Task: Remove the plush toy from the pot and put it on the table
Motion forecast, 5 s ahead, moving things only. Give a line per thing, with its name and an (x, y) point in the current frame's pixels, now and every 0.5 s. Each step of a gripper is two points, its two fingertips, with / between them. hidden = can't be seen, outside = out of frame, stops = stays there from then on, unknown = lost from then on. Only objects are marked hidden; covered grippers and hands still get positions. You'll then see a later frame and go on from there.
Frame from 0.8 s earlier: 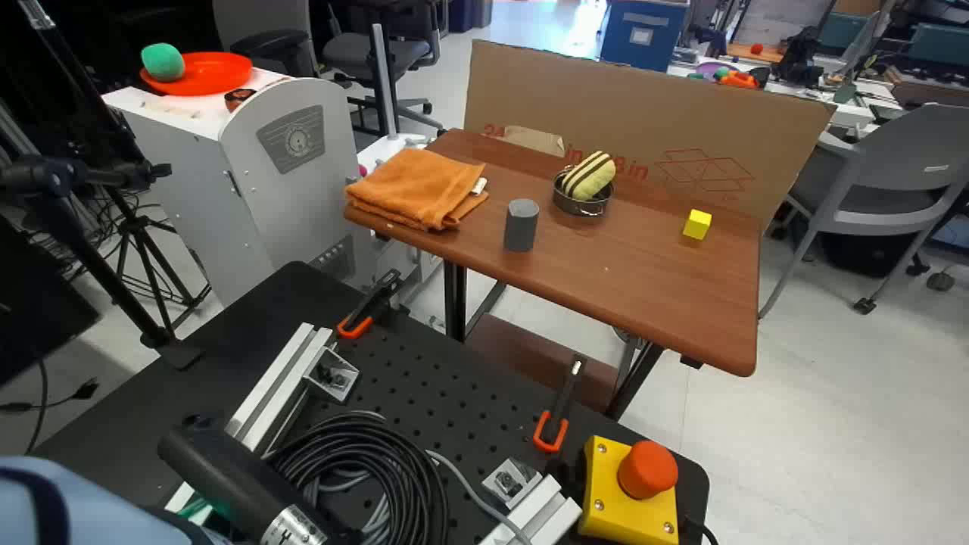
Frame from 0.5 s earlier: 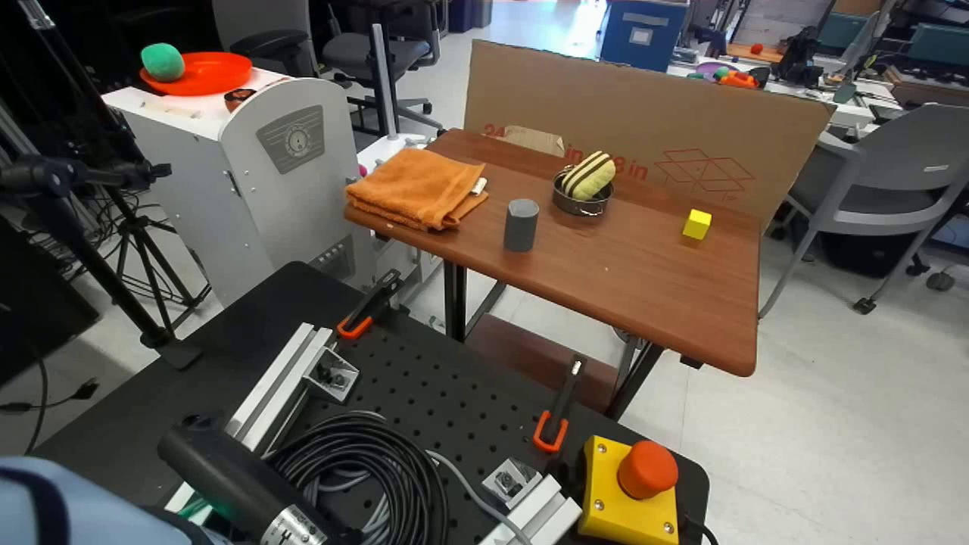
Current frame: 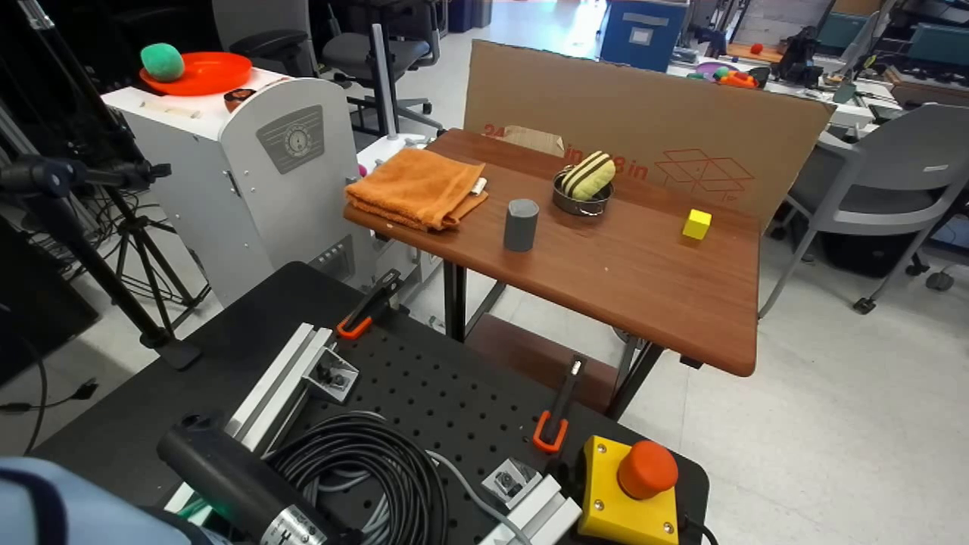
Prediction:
yellow striped plush toy: (587, 177) (587, 177) (587, 177) (587, 177) (587, 177) (587, 177) (587, 178) (589, 174) (609, 152) (641, 177) (628, 221)
gripper: outside outside (602, 8)/(551, 1) (617, 84)/(571, 74) (620, 135)/(576, 126) (618, 156)/(576, 149) (614, 177)/(586, 171) (602, 176)/(594, 174) (617, 147)/(609, 146) (659, 175)/(647, 174) (642, 224)/(634, 222)

